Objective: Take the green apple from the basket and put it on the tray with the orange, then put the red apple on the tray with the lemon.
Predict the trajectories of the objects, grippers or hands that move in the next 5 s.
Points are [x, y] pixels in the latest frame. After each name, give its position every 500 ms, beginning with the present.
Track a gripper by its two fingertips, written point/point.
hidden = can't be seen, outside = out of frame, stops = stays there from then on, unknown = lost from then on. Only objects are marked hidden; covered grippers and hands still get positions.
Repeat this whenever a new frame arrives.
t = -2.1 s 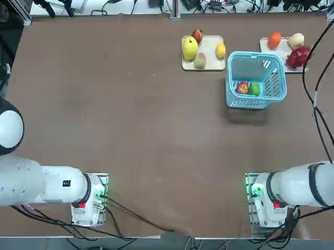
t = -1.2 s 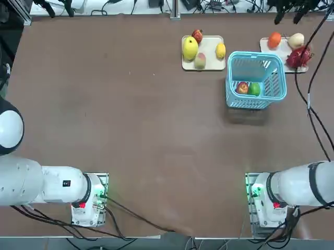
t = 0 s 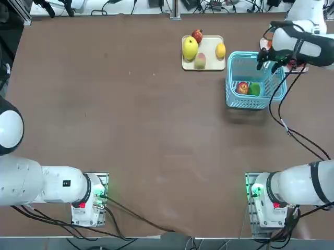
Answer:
right gripper: [258, 69]/[273, 72] [256, 77]/[270, 81] [255, 80]/[268, 86] [252, 81]/[265, 89] [250, 83]/[262, 91] [248, 84]/[259, 93] stops

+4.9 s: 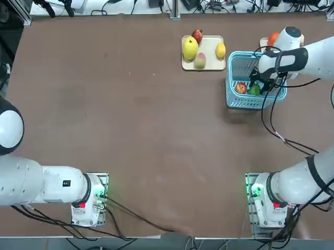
green apple: [255, 90] [253, 90] [253, 90] [259, 84] [272, 59] [286, 34] [285, 39] [280, 53] stops
right gripper: [250, 86]/[261, 93] [249, 86]/[260, 93] [248, 86]/[259, 93] [254, 79]/[265, 85] [268, 54]/[280, 60] [281, 29]/[294, 34] [281, 35]/[293, 39] [273, 52]/[284, 56] [277, 45]/[290, 49] [281, 38]/[295, 42] [277, 40]/[292, 45]

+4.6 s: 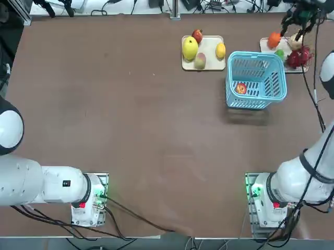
right gripper: [282, 36]/[296, 40] [276, 41]/[291, 47] [262, 56]/[277, 62] [248, 72]/[262, 77] [242, 79]/[256, 83] [240, 82]/[253, 86] [238, 84]/[251, 87] [238, 84]/[250, 87] stops

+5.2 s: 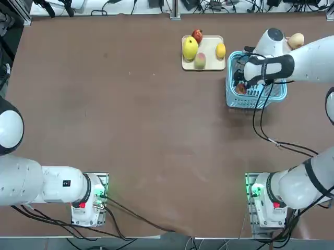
red apple: [241, 89] [241, 89] [241, 89] [241, 89] [241, 89] [240, 88] [239, 88] [239, 88] [239, 88] [243, 86] [252, 77]
right gripper: [235, 85]/[247, 89] [235, 86]/[247, 89] [235, 87]/[247, 90] [235, 87]/[247, 90] [235, 87]/[247, 90] [234, 86]/[245, 90] [234, 86]/[245, 90] [234, 87]/[245, 90] [234, 87]/[245, 90] [239, 84]/[250, 86] [246, 74]/[260, 76]

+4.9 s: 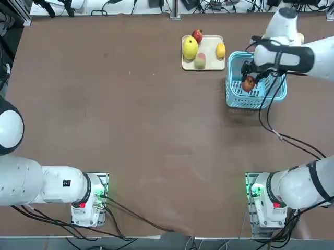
red apple: [248, 83] [263, 59] [257, 35] [242, 41] [226, 47] [211, 52] [212, 54] [213, 55] stops
right gripper: [243, 81]/[256, 82] [257, 55]/[272, 58] [251, 31]/[266, 35] [236, 36]/[250, 41] [221, 41]/[234, 47] [207, 47]/[218, 53] [207, 49]/[218, 56] [209, 48]/[220, 55] [215, 38]/[226, 46] [225, 21]/[238, 29] outside

